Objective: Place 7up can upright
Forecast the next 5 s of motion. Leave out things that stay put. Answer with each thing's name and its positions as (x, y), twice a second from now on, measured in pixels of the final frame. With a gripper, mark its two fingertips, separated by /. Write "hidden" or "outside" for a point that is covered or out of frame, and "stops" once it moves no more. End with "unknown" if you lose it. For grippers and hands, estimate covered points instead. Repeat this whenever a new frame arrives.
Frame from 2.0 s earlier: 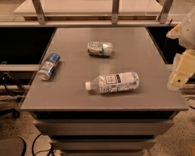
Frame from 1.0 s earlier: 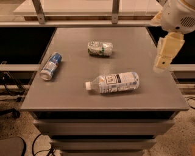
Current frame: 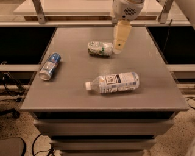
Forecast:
robot gripper with yellow fingers: (117, 52)/(111, 15) (114, 52)/(109, 15) (109, 54)/(106, 17) (102, 53)/(101, 17) (96, 52)/(95, 17) (91, 53)/(91, 19) (90, 55)/(90, 22) (89, 57)/(89, 25) (89, 60)/(89, 28) (90, 61)/(90, 31) (92, 59)/(92, 43)

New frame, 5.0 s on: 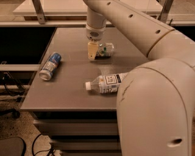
green and silver 7up can: (101, 50) (102, 49) (102, 46) (101, 39) (100, 35) (95, 35) (88, 37) (84, 39) (81, 40) (80, 41) (80, 43)
robot gripper with yellow fingers: (92, 59)/(92, 43) (92, 56)/(92, 43) (91, 53)/(92, 40) (89, 45)/(90, 32) (86, 39)/(87, 27) (81, 36)/(83, 25) (76, 37)/(78, 25) (72, 37)/(75, 26) (71, 37)/(74, 27) (71, 38)/(74, 27) (71, 39)/(74, 29)

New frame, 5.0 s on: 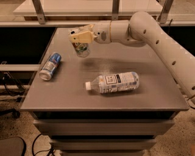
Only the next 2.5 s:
green and silver 7up can: (80, 43) (79, 43) (79, 44) (79, 44) (79, 44) (80, 47)
robot gripper with yellow fingers: (71, 39)/(74, 29) (71, 40)/(74, 30) (71, 40)/(74, 30) (71, 41)/(74, 31) (71, 41)/(75, 31) (72, 45)/(83, 30)

